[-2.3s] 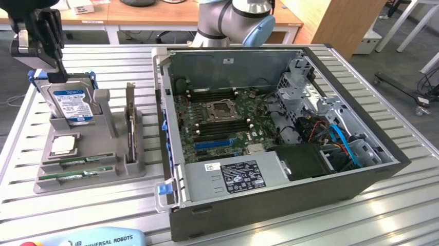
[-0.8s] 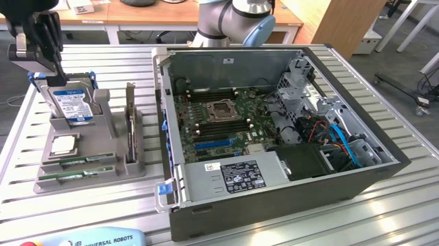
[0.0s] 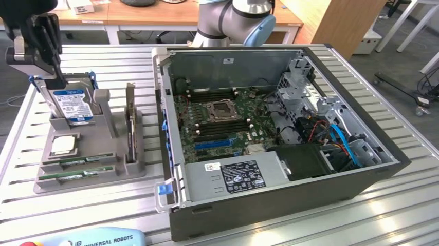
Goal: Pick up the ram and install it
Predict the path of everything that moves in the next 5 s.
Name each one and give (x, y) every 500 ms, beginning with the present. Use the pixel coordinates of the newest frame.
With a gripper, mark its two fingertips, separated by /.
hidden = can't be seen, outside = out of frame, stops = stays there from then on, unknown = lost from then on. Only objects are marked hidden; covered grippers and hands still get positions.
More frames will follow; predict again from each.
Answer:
gripper: (58, 87)/(58, 88) (58, 89)/(58, 90) (57, 91)/(57, 92) (57, 92)/(57, 92) (57, 92)/(57, 92) (58, 94)/(58, 94) (59, 96)/(59, 96) (60, 99)/(60, 99) (62, 101)/(62, 102) (63, 104)/(63, 104) (64, 107)/(64, 107)

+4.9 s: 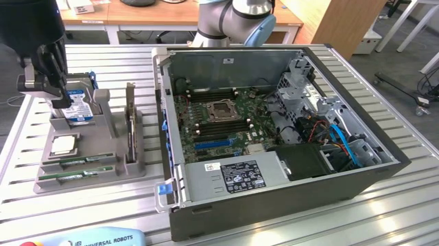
gripper: (64, 106)/(64, 106) (65, 109)/(65, 109) (67, 112)/(67, 112) (68, 114)/(68, 114) (69, 116)/(69, 116) (70, 118)/(70, 118) (71, 120)/(71, 120) (72, 122)/(72, 122) stops

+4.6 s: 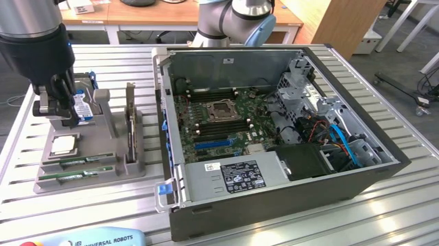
gripper: (72, 124)/(72, 124) (71, 126)/(71, 126) (71, 128)/(71, 128) (71, 129)/(71, 129) (71, 130)/(71, 130) (72, 132)/(72, 132) (74, 135)/(74, 135) (75, 138)/(75, 138) (76, 140)/(76, 140) (76, 140)/(76, 140) (75, 144)/(75, 144)

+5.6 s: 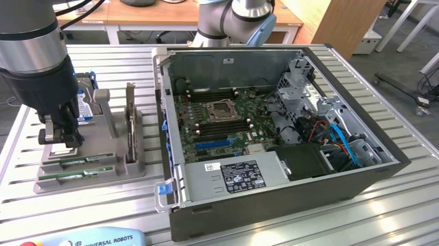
gripper: (75, 145)/(75, 145) (75, 145)/(75, 145) (76, 143)/(75, 147) (76, 139)/(74, 151) (77, 140)/(74, 152) (78, 143)/(76, 154) (80, 146)/(78, 157) (81, 148)/(79, 159) stops

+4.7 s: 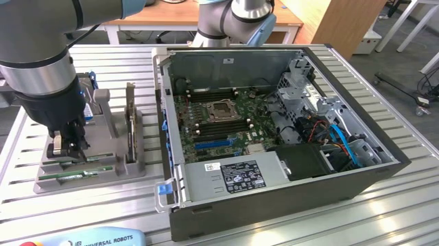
gripper: (82, 150)/(80, 161) (81, 152)/(79, 163) (81, 152)/(79, 163) (82, 153)/(80, 165) (83, 155)/(81, 167) (84, 157)/(82, 168) (85, 159)/(83, 170) (86, 160)/(84, 171) (86, 161)/(84, 172) stops

